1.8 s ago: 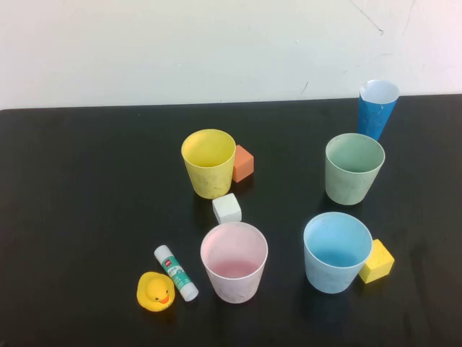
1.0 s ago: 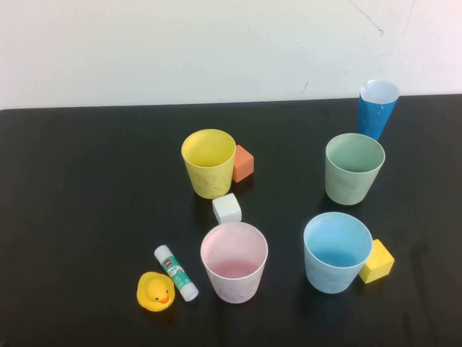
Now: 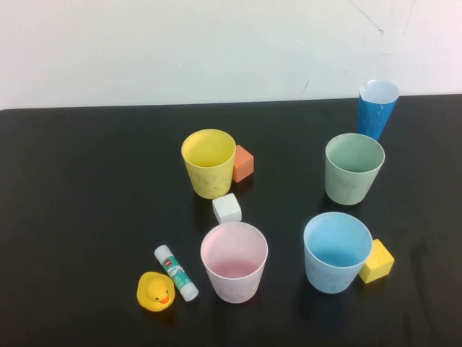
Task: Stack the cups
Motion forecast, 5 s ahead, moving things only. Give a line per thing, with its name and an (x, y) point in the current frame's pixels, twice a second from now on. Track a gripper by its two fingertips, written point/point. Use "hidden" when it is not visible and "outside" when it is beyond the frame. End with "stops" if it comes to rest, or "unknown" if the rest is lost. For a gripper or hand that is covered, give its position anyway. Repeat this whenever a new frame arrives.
yellow cup: (209, 163) (209, 163) (209, 163) (209, 163) (209, 163) (209, 163) (206, 137) (221, 138) (222, 214) (226, 246) (230, 256)
robot's left gripper: outside outside outside (89, 236)/(89, 236) (162, 120)/(172, 122) (192, 135)/(221, 148) (212, 145)/(214, 146) (227, 118)/(229, 119) (223, 218)/(224, 220) (233, 209)/(238, 216) (219, 174)/(235, 193)

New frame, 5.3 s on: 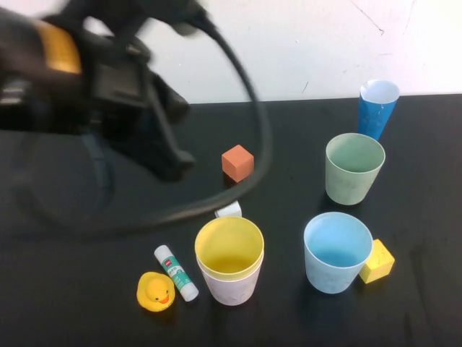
green cup: (354, 168) (354, 168) (355, 169) (360, 162) (364, 117) (362, 200) (353, 221) (342, 217) (307, 211) (238, 202) (233, 222)
light blue cup: (336, 252) (336, 252) (336, 252) (336, 252) (336, 252) (336, 252) (334, 243) (332, 232) (302, 221) (232, 211) (230, 230)
robot's left gripper: (179, 110)/(181, 112) (32, 173)/(33, 173) (4, 194)/(5, 195) (2, 192)/(2, 193) (4, 195)/(5, 195) (21, 178)/(21, 179) (47, 190)/(48, 191) (57, 196)/(57, 196) (96, 202)/(96, 203) stops
robot's right gripper: outside (420, 157)/(420, 157) (374, 155)/(396, 144) (368, 169)/(370, 168) (359, 106)/(360, 106) (365, 198)/(365, 197) (346, 222)/(350, 213) (332, 245)/(338, 234) (299, 157)/(301, 154) (229, 196)/(231, 191) (227, 209)/(231, 198)

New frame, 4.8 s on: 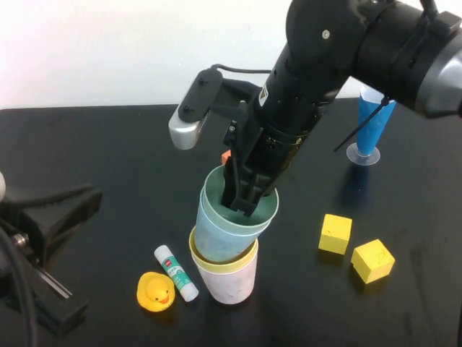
green cup: (236, 210) (229, 239) stops
light blue cup: (231, 218) (230, 248) stops
robot's left gripper: (97, 203)/(97, 203) (97, 203)/(97, 203) (55, 199)/(55, 199) (56, 342)/(57, 342) outside outside (17, 337)/(17, 337) outside stops
robot's right gripper: (228, 206)/(229, 201) (229, 205)/(237, 187) (371, 81)/(371, 79) outside outside outside outside outside outside outside outside

